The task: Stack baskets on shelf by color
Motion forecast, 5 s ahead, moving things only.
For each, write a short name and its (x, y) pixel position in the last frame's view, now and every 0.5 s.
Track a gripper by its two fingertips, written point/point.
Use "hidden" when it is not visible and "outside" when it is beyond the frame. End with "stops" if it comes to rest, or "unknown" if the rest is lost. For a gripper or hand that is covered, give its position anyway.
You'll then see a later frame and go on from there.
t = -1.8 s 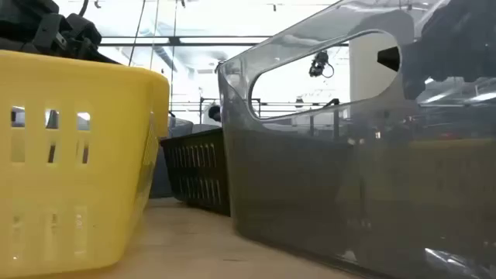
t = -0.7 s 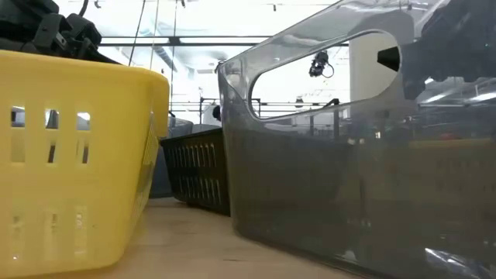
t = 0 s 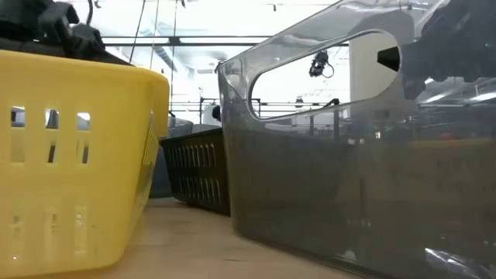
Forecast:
robot's left gripper: (139, 82)/(136, 70) (137, 78)/(135, 63) (133, 21)/(125, 4) outside outside (162, 12)/outside (136, 47)/(141, 37) (136, 101)/(155, 87) (142, 120)/(160, 110) (136, 151)/(146, 149) (134, 162)/(140, 162)

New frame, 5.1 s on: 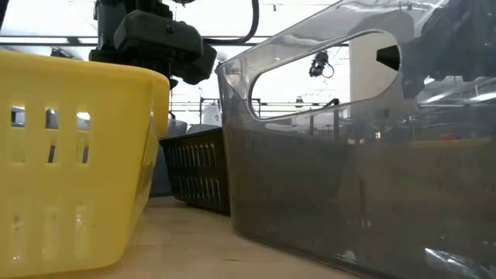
translucent gray bin: (124, 156) (117, 144) (121, 102) (153, 49) (195, 62) (217, 103) (218, 108) (221, 131) (223, 146) stops
robot's left gripper: (134, 162)/(137, 162) (127, 161)/(127, 161) (120, 103)/(121, 103) (176, 29)/(176, 29) (223, 43)/(224, 43) (236, 95)/(236, 95) (234, 103)/(235, 103) (230, 104)/(236, 104) (259, 65)/(260, 59) outside outside

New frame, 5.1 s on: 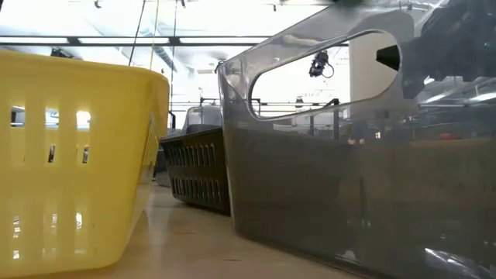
translucent gray bin: (387, 147) (386, 147) (364, 144) (360, 50) (316, 17) (229, 31) (215, 74) (229, 97) (229, 122) (229, 129) (227, 130)
black slotted basket: (242, 170) (242, 170) (229, 169) (228, 169) (228, 169) (228, 169) (228, 169) (228, 169) (235, 170) stops
robot's left gripper: (362, 18)/outside (325, 105)/(306, 93) (298, 130)/(296, 129) outside outside (237, 1)/(237, 1) (223, 74)/(223, 74) (239, 92)/(239, 92) (237, 93)/(243, 94) (241, 93)/(247, 94) (239, 99)/(244, 100)

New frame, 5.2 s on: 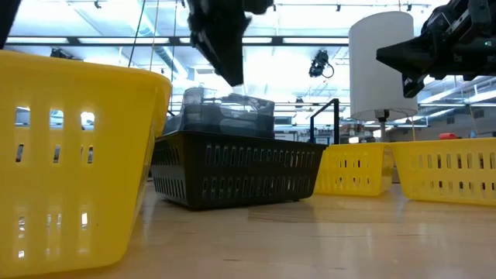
translucent gray bin: (220, 147) (220, 147) (219, 146) (217, 143) (215, 94) (244, 90) (283, 112) (291, 125) (288, 129) stops
translucent gray bin: (226, 130) (226, 130) (224, 131) (219, 133) (216, 85) (245, 83) (282, 106) (290, 120) (288, 125) stops
translucent gray bin: (213, 157) (213, 157) (213, 155) (214, 151) (215, 102) (243, 96) (284, 117) (292, 130) (288, 134) stops
black slotted basket: (236, 170) (236, 170) (236, 170) (236, 170) (257, 170) stops
robot's left gripper: (236, 87)/(242, 85) (239, 96)/(251, 87) (233, 141)/(246, 139) (228, 143)/(229, 143) (214, 77)/(214, 76) (239, 88)/(239, 87) (288, 111)/(288, 111) (294, 121)/(296, 122) (293, 118)/(297, 121) (309, 78)/(314, 78) (266, 72)/(260, 59)

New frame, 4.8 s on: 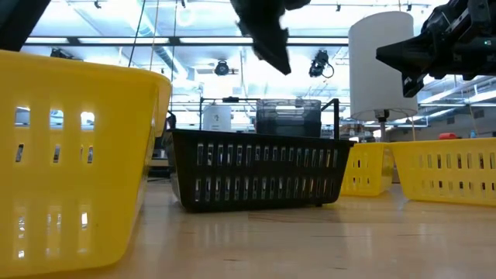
yellow slotted basket: (345, 169) (345, 169) (345, 169) (345, 169) (339, 149) (340, 164) (340, 168) (334, 127) (310, 74) (203, 22) (57, 12)
black slotted basket: (257, 170) (257, 170) (257, 170) (257, 170) (255, 165) (253, 164) (250, 151) (247, 155) (245, 164) stops
robot's left gripper: (288, 75)/(286, 64) (225, 54)/(214, 32) (313, 47)/(322, 39) (363, 115)/(370, 116) (350, 162)/(354, 166) (354, 149)/(358, 151) (340, 156)/(341, 160) (336, 158)/(336, 159) (323, 44)/(324, 43) outside outside

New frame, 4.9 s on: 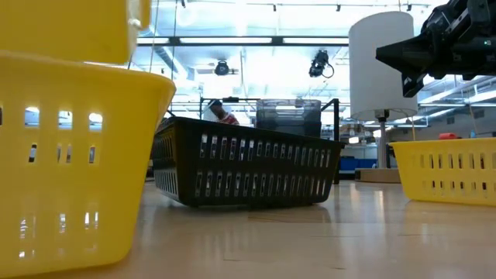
yellow slotted basket: (67, 161) (64, 166) (47, 164) (45, 164) (61, 131) (159, 112) (217, 109) (222, 119) (227, 127) (229, 146) (229, 146)
yellow slotted basket: (54, 0) (66, 58) (47, 150) (45, 150) (63, 118) (160, 102) (218, 103) (223, 115) (228, 122) (229, 143) (229, 143)
black slotted basket: (245, 164) (242, 169) (242, 169) (242, 169) (252, 169) (297, 171) (307, 171) stops
robot's left gripper: outside outside (6, 40)/outside (20, 155)/outside (5, 104)/(1, 104) (164, 102)/(163, 102) (220, 102)/(220, 102) (220, 116)/(220, 116) (229, 120)/(229, 120) (233, 118)/(235, 121) (220, 114)/(221, 116)

